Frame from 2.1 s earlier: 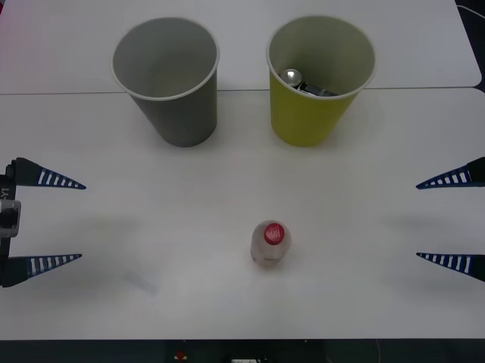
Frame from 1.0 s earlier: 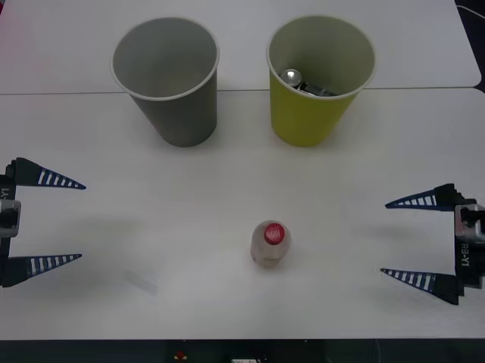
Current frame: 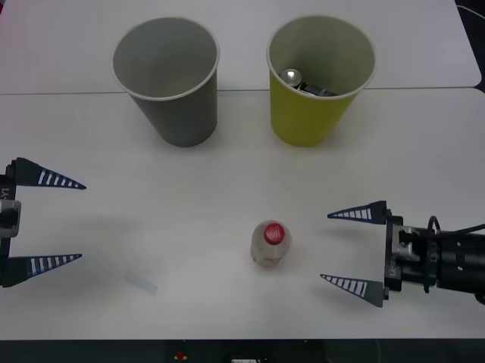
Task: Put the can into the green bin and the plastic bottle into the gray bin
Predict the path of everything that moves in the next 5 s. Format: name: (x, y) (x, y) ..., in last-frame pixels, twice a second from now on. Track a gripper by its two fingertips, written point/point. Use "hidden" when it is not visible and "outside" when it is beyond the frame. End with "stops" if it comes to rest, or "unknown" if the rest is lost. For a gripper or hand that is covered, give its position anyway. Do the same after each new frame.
clear plastic bottle with red cap: (271, 244) (271, 244) (271, 244) (271, 242) (274, 239) (281, 231) (291, 213) (302, 195) (293, 164) (256, 112) (218, 60)
right gripper: (327, 216)/(320, 275) (296, 217)/(286, 274) (275, 217)/(264, 270) (267, 219)/(257, 261) (270, 219)/(261, 254) (276, 212)/(267, 247) (284, 196)/(277, 229) (292, 180)/(286, 210) (281, 150)/(275, 177) (242, 97)/(236, 121) (203, 45)/(196, 65)

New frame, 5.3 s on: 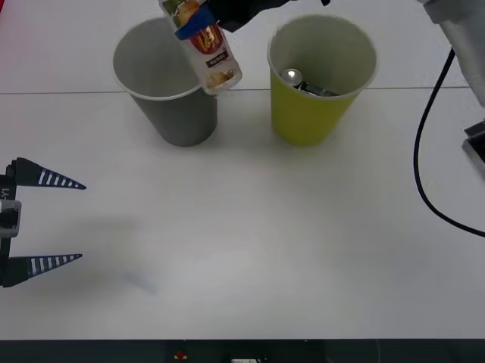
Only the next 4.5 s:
clear plastic bottle with red cap: (198, 33) (165, 19) (160, 24) (166, 74) (169, 79) (171, 82) stops
right gripper: (183, 17)/(175, 35) (153, 6)/(144, 22) (145, 1)/(136, 18) (148, 1)/(132, 24) (207, 11)/(185, 47) (267, 25)/(238, 73) (321, 81)/(303, 142) (365, 127)/(357, 195) (394, 148)/(395, 218) (415, 152)/(420, 220)

